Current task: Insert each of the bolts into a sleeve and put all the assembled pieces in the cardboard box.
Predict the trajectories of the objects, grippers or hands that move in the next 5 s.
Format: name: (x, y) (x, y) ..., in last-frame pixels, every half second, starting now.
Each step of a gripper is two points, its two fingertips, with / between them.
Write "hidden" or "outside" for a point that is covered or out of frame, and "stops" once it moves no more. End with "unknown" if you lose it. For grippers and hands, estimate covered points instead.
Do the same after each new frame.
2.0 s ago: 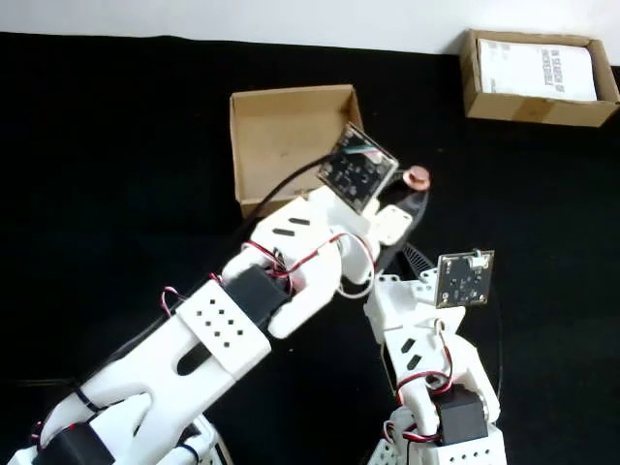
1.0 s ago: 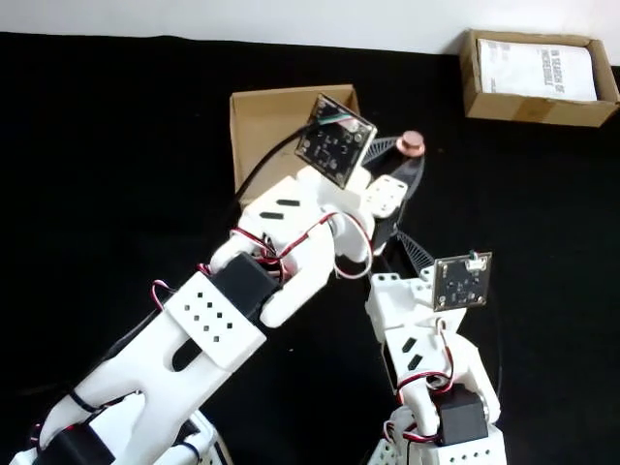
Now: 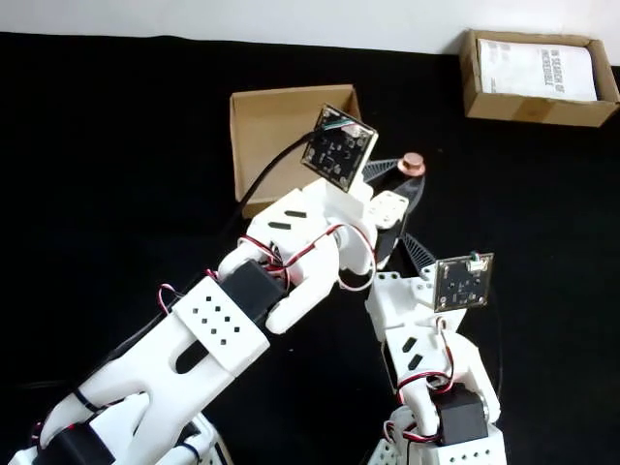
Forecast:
copper bolt: (407, 177) (394, 175) (393, 198) (387, 219) (415, 227) (453, 164) (419, 108) hidden hidden hidden hidden
black sleeve: hidden hidden hidden (388, 222) (415, 227) (453, 165) (419, 108) hidden hidden hidden hidden
left gripper: (403, 161)/(421, 171) (389, 161)/(408, 171) (387, 184)/(407, 195) (380, 202)/(411, 218) (351, 224)/(376, 238) (204, 212)/(213, 214) (156, 251)/(164, 253) (130, 273)/(138, 275) (124, 279)/(132, 281) stops
right gripper: (381, 232)/(401, 232) (379, 231)/(398, 230) (383, 230)/(403, 229) (383, 231)/(404, 230) (400, 220)/(427, 224) (437, 154)/(467, 162) (381, 114)/(405, 110) (336, 154)/(347, 141) (313, 190)/(323, 175) (305, 189)/(321, 175) (291, 215)/(312, 206)

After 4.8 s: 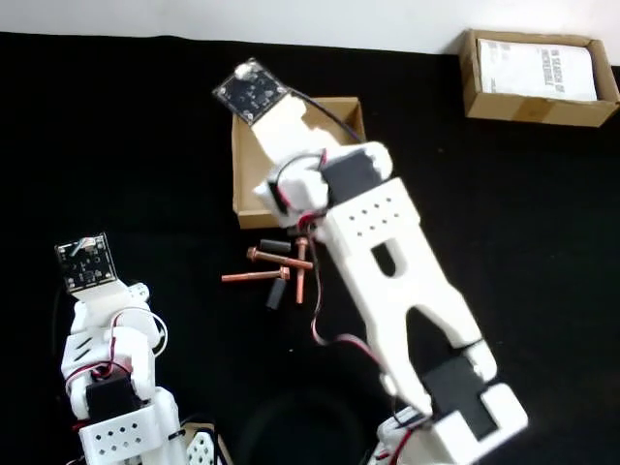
black sleeve: (276, 294) (276, 294) (276, 294) (276, 291) (276, 288) hidden hidden (497, 322) (530, 317) (557, 314) (569, 314)
left gripper: (124, 279)/(132, 281) (124, 279)/(132, 281) (124, 279)/(132, 281) (124, 279)/(132, 281) (124, 279)/(132, 281) (124, 279)/(132, 281) (134, 310)/(141, 311) (161, 286)/(172, 291) (214, 269)/(216, 292) (253, 257)/(249, 291) (266, 252)/(264, 285)
right gripper: (300, 189)/(320, 174) (276, 254)/(300, 254) (263, 291)/(290, 294) (266, 288)/(287, 291) (268, 284)/(285, 288) (308, 236)/(328, 238) (465, 271)/(486, 280) (480, 312)/(508, 325) (511, 306)/(538, 321) (539, 302)/(564, 318) (552, 301)/(575, 318)

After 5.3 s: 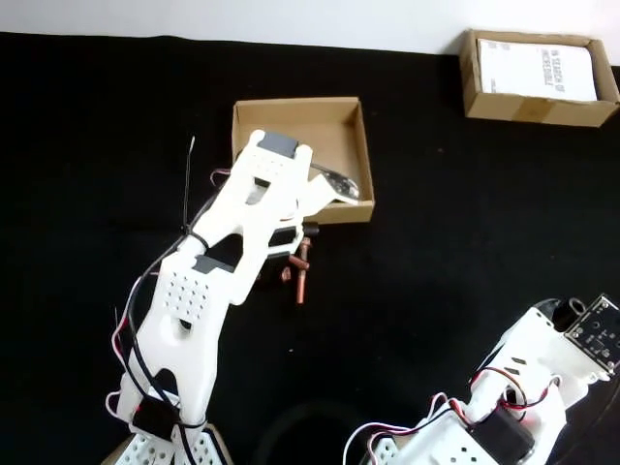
copper bolt: (257, 277) (270, 248) (283, 220) (300, 189) (339, 162) (391, 183) (400, 197) (395, 206) (393, 217) (386, 242) (402, 226)
black sleeve: (569, 314) (503, 296) (437, 279) (382, 262) (374, 252) (375, 252) hidden hidden hidden (385, 250) (402, 228)
black sleeve: (304, 230) (309, 230) (314, 230) (318, 231) (318, 231) hidden hidden hidden hidden hidden (318, 231)
left gripper: (271, 252)/(270, 282) (276, 234)/(280, 257) (281, 215)/(290, 231) (292, 192)/(305, 203) (331, 161)/(345, 171) (384, 177)/(398, 187) (395, 190)/(408, 201) (390, 199)/(403, 210) (388, 208)/(402, 219) (375, 221)/(409, 245) (288, 204)/(303, 212)
right gripper: (552, 301)/(575, 318) (486, 287)/(512, 298) (421, 274)/(448, 278) (366, 260)/(395, 260) (357, 249)/(387, 249) (358, 249)/(387, 249) (358, 249)/(386, 249) (361, 249)/(389, 249) (369, 249)/(397, 248) (370, 249)/(398, 248) (383, 222)/(414, 226)

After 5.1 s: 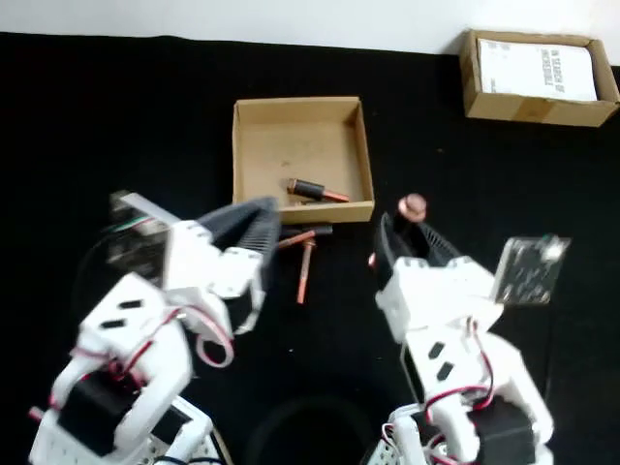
copper bolt: (318, 192) (318, 192) (318, 192) (318, 192) (312, 193) (299, 193) (299, 196) (299, 196) (299, 196) (295, 184) (295, 183)
black sleeve: (309, 190) (309, 190) hidden hidden hidden (289, 191) (289, 195) (289, 195) (289, 195) hidden (285, 183)
copper bolt: (407, 221) (360, 137) hidden hidden hidden hidden hidden hidden hidden hidden hidden
black sleeve: (406, 223) (360, 139) hidden hidden hidden hidden hidden hidden hidden (306, 170) hidden
left gripper: (267, 200)/(276, 202) (137, 218)/(143, 219) (152, 242)/(159, 243) stops
right gripper: (387, 215)/(418, 221) (346, 143)/(376, 142) (314, 171)/(323, 156) (316, 179)/(320, 160) (315, 197)/(322, 178) (310, 224)/(328, 210) (311, 237)/(328, 222) (311, 238)/(328, 223) (311, 239)/(328, 224) (307, 234)/(320, 222) (309, 221)/(321, 209)

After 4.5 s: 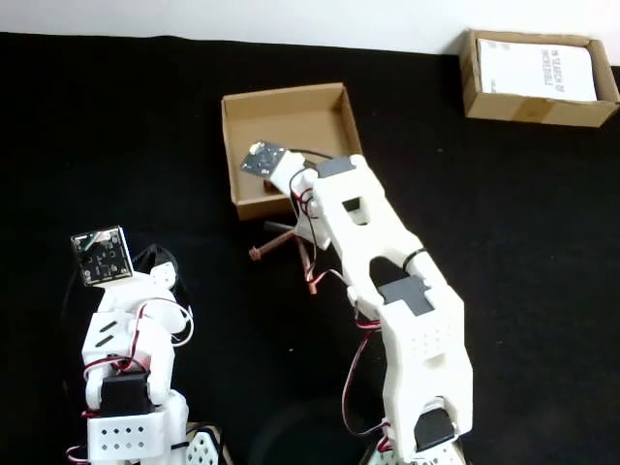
copper bolt: (279, 240) (278, 242) (281, 251) (285, 259) (285, 259) (285, 259) (285, 259) (285, 253) (284, 250) (279, 267) (279, 267)
black sleeve: hidden hidden hidden hidden (383, 256) (439, 254) (453, 254) (446, 256) (437, 260) stops
left gripper: (152, 245)/(159, 246) (152, 245)/(159, 246) (158, 252)/(167, 254) (171, 255)/(189, 256) (206, 252)/(232, 254) (243, 254)/(270, 254) (254, 256)/(280, 253) (261, 257)/(283, 254) (269, 252)/(289, 248) (270, 238)/(293, 234) (268, 257)/(291, 251)
right gripper: (307, 234)/(320, 222) (309, 221)/(321, 209) (325, 206)/(339, 193) (340, 226)/(357, 214) (373, 262)/(393, 256) (429, 256)/(450, 257) (443, 256)/(464, 259) (436, 258)/(457, 260) (428, 263)/(448, 264) stops

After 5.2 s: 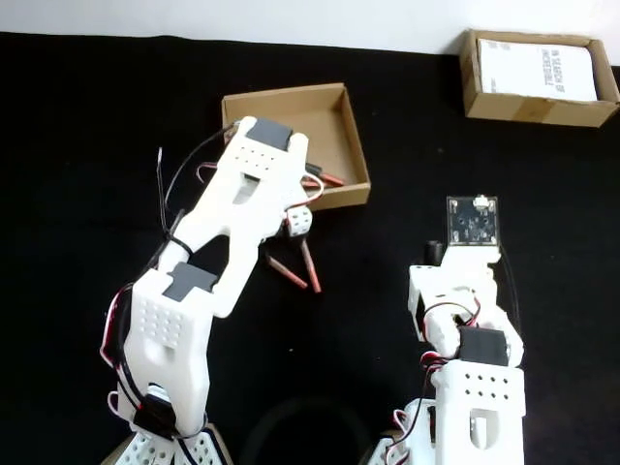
copper bolt: (279, 267) (279, 267) (278, 267) (276, 268) (273, 257) (260, 198) (277, 185) (316, 164) (360, 163) (372, 155) (370, 170)
black sleeve: (434, 255) (434, 255) (434, 255) (434, 255) (428, 253) (397, 250) (378, 243) (374, 222) (377, 213) stops
left gripper: (269, 258)/(293, 253) (259, 258)/(285, 251) (261, 263)/(287, 256) (263, 260)/(281, 253) (262, 245)/(275, 242) (251, 188)/(267, 187) (270, 182)/(286, 185) (310, 157)/(328, 164) (353, 150)/(374, 161) (364, 140)/(387, 152) (363, 154)/(387, 167)
right gripper: (423, 259)/(445, 260) (423, 259)/(445, 260) (423, 259)/(445, 260) (423, 258)/(445, 259) (417, 256)/(439, 257) (383, 254)/(409, 255) (363, 246)/(390, 246) (359, 225)/(387, 223) (362, 217)/(389, 213) stops

